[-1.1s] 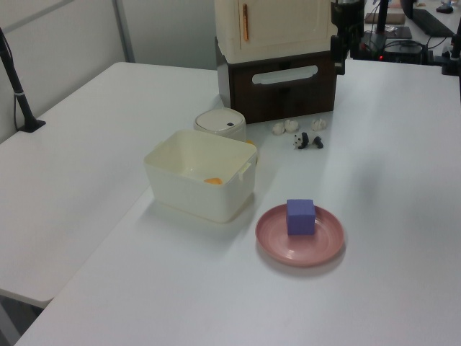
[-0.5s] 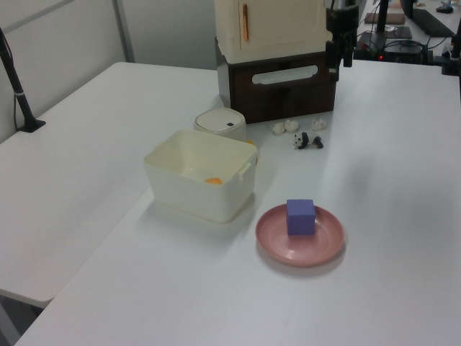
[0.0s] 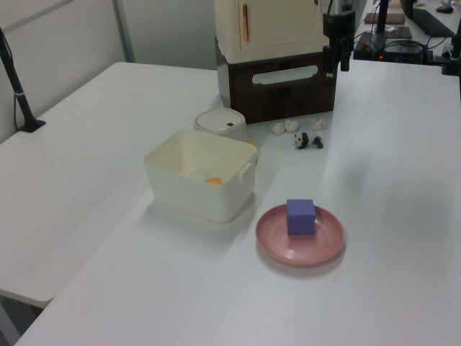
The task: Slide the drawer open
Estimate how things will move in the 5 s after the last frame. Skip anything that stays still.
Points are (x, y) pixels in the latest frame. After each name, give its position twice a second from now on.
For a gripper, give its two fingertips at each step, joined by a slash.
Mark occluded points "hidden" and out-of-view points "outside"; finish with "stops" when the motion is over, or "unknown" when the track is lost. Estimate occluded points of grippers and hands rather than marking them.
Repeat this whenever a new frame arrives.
gripper: (344, 70)/(332, 83) (336, 68)/(324, 82) (325, 66)/(322, 81) (316, 67)/(313, 82) (312, 66)/(309, 80) (310, 71)/(309, 79) (306, 83)/(305, 91) (298, 71)/(297, 80) (299, 69)/(299, 79) (302, 69)/(302, 79) (303, 66)/(304, 76)

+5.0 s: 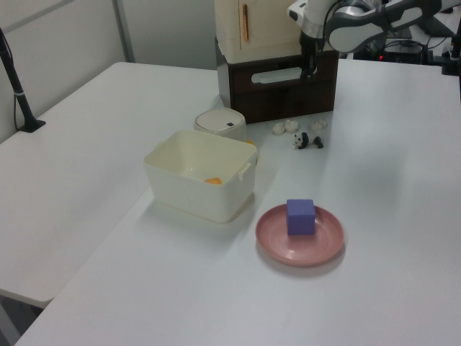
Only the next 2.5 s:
brown drawer with white handle: (282, 71) (283, 72) (285, 76) (288, 83) (290, 88) (290, 89)
gripper: (303, 67)/(304, 77) (302, 76)/(303, 84) (300, 84)/(301, 89) (306, 96)/(308, 101) (306, 89)/(304, 106) (315, 84)/(302, 100)

